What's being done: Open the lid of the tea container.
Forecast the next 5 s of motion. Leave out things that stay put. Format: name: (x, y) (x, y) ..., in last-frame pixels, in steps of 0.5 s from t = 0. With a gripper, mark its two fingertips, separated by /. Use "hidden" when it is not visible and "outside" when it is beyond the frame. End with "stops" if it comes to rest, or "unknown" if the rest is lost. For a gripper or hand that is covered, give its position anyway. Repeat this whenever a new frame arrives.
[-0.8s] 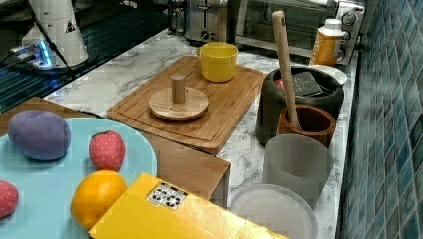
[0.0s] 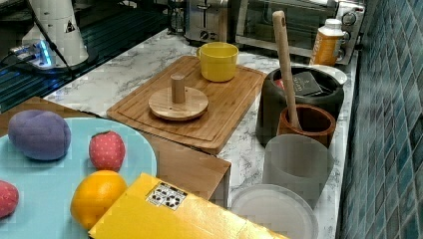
black robot gripper: outside outside outside (157, 48)/(199, 50) (168, 65)/(209, 64) (161, 77)/(201, 78) (159, 86)/(195, 88) (163, 91)/(193, 93) (166, 96)/(190, 98) (170, 100)/(189, 101) (173, 96)/(190, 97)

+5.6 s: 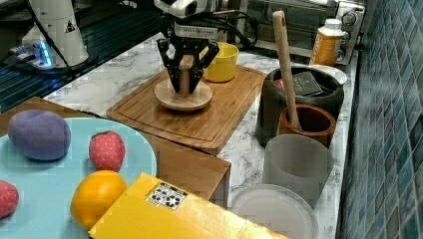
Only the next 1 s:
round wooden lid with knob: (184, 91) (201, 59) (218, 26)
black robot gripper: (177, 92)/(191, 93) (195, 59)/(209, 59) (213, 26)/(226, 25)

